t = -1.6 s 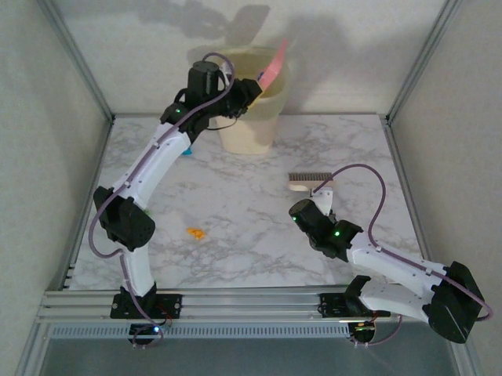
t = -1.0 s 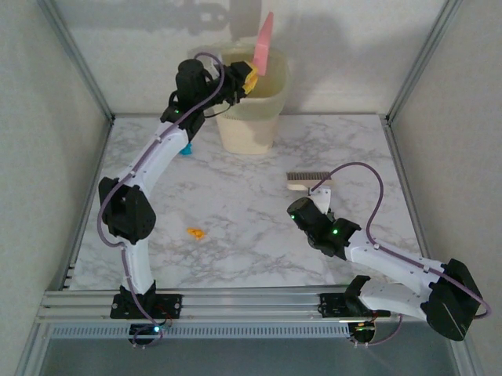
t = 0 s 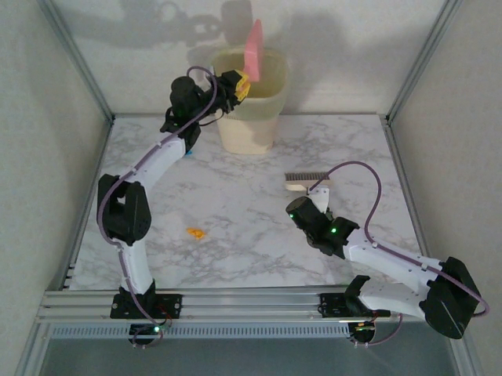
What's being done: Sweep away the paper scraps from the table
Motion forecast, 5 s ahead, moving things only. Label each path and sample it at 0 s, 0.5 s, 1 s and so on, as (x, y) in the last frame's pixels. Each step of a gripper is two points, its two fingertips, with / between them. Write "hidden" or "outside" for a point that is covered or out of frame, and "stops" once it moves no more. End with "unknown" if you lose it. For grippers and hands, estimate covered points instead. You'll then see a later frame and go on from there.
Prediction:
pink dustpan: (253, 56) (231, 92) (209, 127) (187, 162) (181, 160) (194, 156) (178, 156) (163, 155) (147, 155) (144, 164) (148, 162)
beige hand brush: (307, 187) (275, 198) (242, 209) (209, 219) (202, 233) (227, 213) (204, 210) (180, 208) (157, 205) (158, 208) (187, 215)
orange paper scrap: (196, 233) hidden hidden hidden hidden hidden hidden hidden (263, 204) stops
green paper scrap: hidden hidden hidden hidden hidden (140, 212) hidden hidden hidden hidden (149, 193)
robot's left gripper: (249, 83)/(248, 77) (253, 102)/(254, 98) (209, 156)/(214, 154) (180, 191)/(187, 190) (179, 191)/(185, 189) (192, 186)/(198, 184) (185, 185)/(190, 183) (169, 186)/(175, 183) (159, 188)/(165, 184) (156, 195)/(162, 192) (159, 193)/(164, 190)
robot's right gripper: (308, 207)/(315, 207) (307, 205)/(313, 205) (280, 213)/(285, 211) (240, 233)/(244, 228) (229, 242)/(233, 237) (250, 228)/(255, 223) (263, 217)/(269, 214) (194, 227)/(199, 223) (175, 219)/(180, 216) (178, 223)/(183, 219) (211, 233)/(216, 229)

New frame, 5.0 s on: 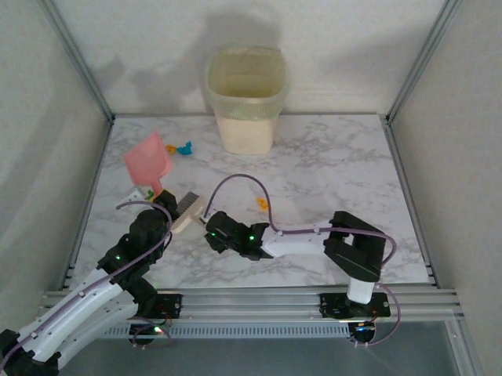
pink dustpan: (148, 162) (144, 162) (140, 163) (137, 163) (136, 164) (135, 166) (138, 166) (143, 166) (163, 166) (209, 169) (243, 198)
beige hand brush: (187, 215) (175, 204) (163, 194) (166, 188) (190, 189) (214, 189) (220, 191) (213, 194) (236, 195) (281, 184) (297, 182)
green paper scrap: (149, 193) hidden hidden hidden hidden (187, 193) (195, 197) (208, 203) (230, 212) (242, 216) hidden
robot's left gripper: (159, 194)/(164, 190) (156, 194)/(160, 190) (153, 194)/(158, 190) (152, 194)/(156, 190) (150, 195)/(154, 191) (150, 196)/(154, 192) (150, 196)/(154, 192) (154, 196)/(158, 192) (167, 197)/(172, 193) (206, 194)/(212, 193) (232, 215)/(238, 215)
robot's right gripper: (210, 233)/(215, 229) (225, 229)/(230, 225) (179, 214)/(184, 210) (183, 211)/(188, 208) (217, 222)/(223, 219) (251, 224)/(257, 222) (212, 201)/(218, 198) (211, 204)/(217, 201) (256, 220)/(262, 217) (291, 200)/(298, 200) (307, 197)/(313, 200)

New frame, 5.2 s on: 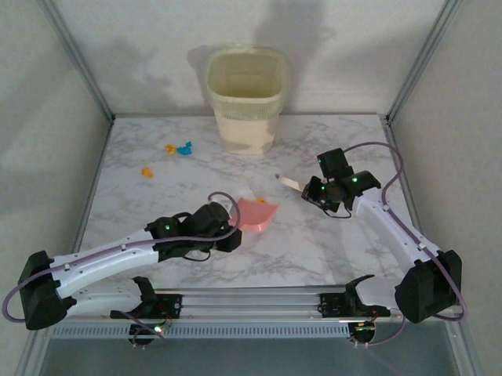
pink dustpan: (250, 216) (244, 231) (225, 227) (199, 209) (172, 191) (190, 202) (207, 213) (222, 225) (235, 232) (240, 230) (240, 228)
beige hand brush: (296, 186) (292, 186) (277, 199) (254, 220) (231, 240) (250, 222) (268, 203) (266, 188) (255, 183) (245, 196) (249, 196)
green paper scrap: hidden (240, 219) (240, 220) (240, 220) (239, 221) (242, 213) (245, 205) (246, 203) (246, 203) (243, 207) (244, 215)
robot's left gripper: (232, 234)/(239, 235) (226, 255)/(232, 256) (212, 243)/(218, 244) (171, 223)/(178, 222) (167, 222)/(174, 220) (174, 223)/(181, 222) (196, 237)/(203, 237) (205, 253)/(212, 255) (215, 252)/(222, 255) (218, 249)/(225, 251) (219, 247)/(225, 249)
robot's right gripper: (307, 196)/(312, 200) (300, 199)/(307, 201) (290, 205)/(297, 205) (273, 233)/(279, 230) (267, 249)/(272, 246) (274, 234)/(280, 233) (289, 216)/(295, 217) (295, 204)/(301, 205) (274, 191)/(279, 193) (263, 200)/(268, 202) (271, 213)/(275, 216)

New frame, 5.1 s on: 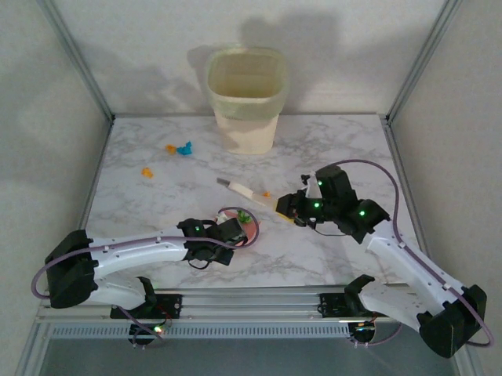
pink dustpan: (240, 227) (241, 228) (242, 228) (242, 227) (242, 227) (241, 220) (239, 205) (237, 189) (255, 159) (278, 126) (276, 93)
beige hand brush: (250, 195) (269, 189) (289, 184) (281, 196) (274, 212) (283, 208) (300, 197) (317, 186) stops
orange paper scrap: (263, 198) (263, 198) (263, 198) (258, 206) (249, 216) (245, 209) (245, 195) (244, 181) (256, 155) (272, 126) (270, 96)
green paper scrap: (244, 217) (245, 217) (246, 216) (246, 216) (240, 211) (233, 202) (230, 189) (228, 176) (244, 150) (265, 121) (262, 94)
robot's left gripper: (219, 247)/(225, 249) (219, 246)/(225, 248) (221, 245)/(227, 248) (223, 245)/(229, 247) (226, 243)/(233, 246) (223, 239)/(230, 241) (217, 233)/(224, 235) (224, 219)/(231, 220) (242, 192)/(249, 193) (260, 154)/(268, 154) (267, 116)/(274, 114)
robot's right gripper: (274, 209)/(279, 212) (308, 187)/(315, 188) (300, 190)/(307, 190) (287, 204)/(294, 203) (280, 228)/(287, 226) (293, 211)/(300, 209) (310, 206)/(317, 206) (317, 207)/(323, 208) (314, 207)/(321, 208) stops

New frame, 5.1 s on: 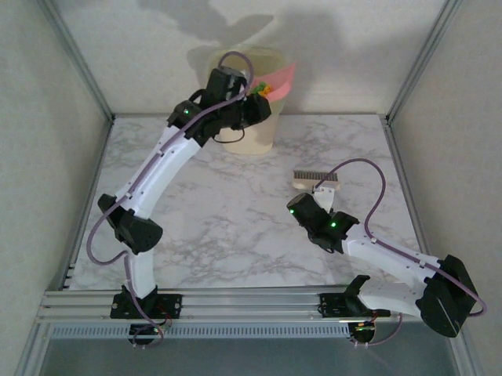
pink dustpan: (273, 86) (267, 66) (259, 66) (245, 61) (241, 58) (250, 54) (247, 90) (228, 154) (210, 187) (199, 193) (193, 193)
beige hand brush: (316, 185) (315, 186) (314, 188) (313, 189) (311, 189) (311, 188) (315, 180) (316, 173) (297, 155) (243, 126) (190, 112)
robot's left gripper: (262, 112)/(268, 109) (257, 90)/(260, 85) (255, 95)/(256, 89) (242, 89)/(240, 83) (239, 87)/(236, 81) (245, 87)/(247, 82) (239, 129)/(245, 129) (226, 190)/(233, 191) (198, 217)/(205, 217) (195, 223)/(201, 223) (190, 223)/(196, 222)
robot's right gripper: (312, 208)/(319, 209) (311, 208)/(317, 210) (310, 209)/(317, 210) (309, 210)/(316, 211) (308, 209)/(315, 210) (308, 208)/(315, 209) (314, 207)/(320, 209) (318, 205)/(325, 206) (310, 203)/(316, 204) (251, 154)/(258, 154) (199, 136)/(206, 135)

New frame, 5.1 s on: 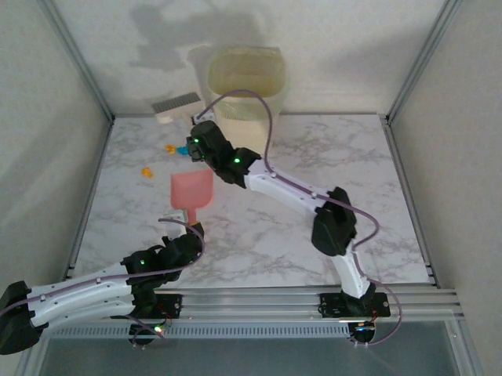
pink dustpan: (192, 193) (183, 197) (181, 214) (164, 200) (148, 192) (147, 185) (142, 183) (139, 183) (139, 184) (151, 185) (176, 184)
beige hand brush: (181, 112) (170, 137) (174, 138) (186, 148) (202, 170) (226, 181) (181, 163) (156, 171) (162, 177) (193, 180) (229, 180)
light blue paper scrap: (184, 149) hidden hidden (189, 155) (207, 179) (235, 196) hidden (235, 193) stops
small yellow-orange paper scrap: (170, 149) (170, 149) (170, 149) hidden hidden (223, 196) hidden (222, 192) hidden hidden (222, 193)
robot's left gripper: (190, 223)/(196, 222) (184, 227)/(190, 226) (183, 241)/(189, 238) (170, 229)/(175, 225) (159, 221)/(163, 218) (158, 217)/(163, 213) (153, 214)/(157, 210) (149, 214)/(153, 210) (148, 216)/(152, 212) (163, 218)/(167, 215) (183, 216)/(189, 213)
robot's right gripper: (194, 138)/(200, 137) (184, 154)/(190, 152) (186, 154)/(192, 153) (198, 166)/(203, 165) (218, 190)/(224, 188) (249, 204)/(255, 202) (190, 184)/(197, 181) (160, 190)/(165, 187) (167, 197)/(173, 194) (214, 204)/(219, 202) (247, 208)/(254, 206)

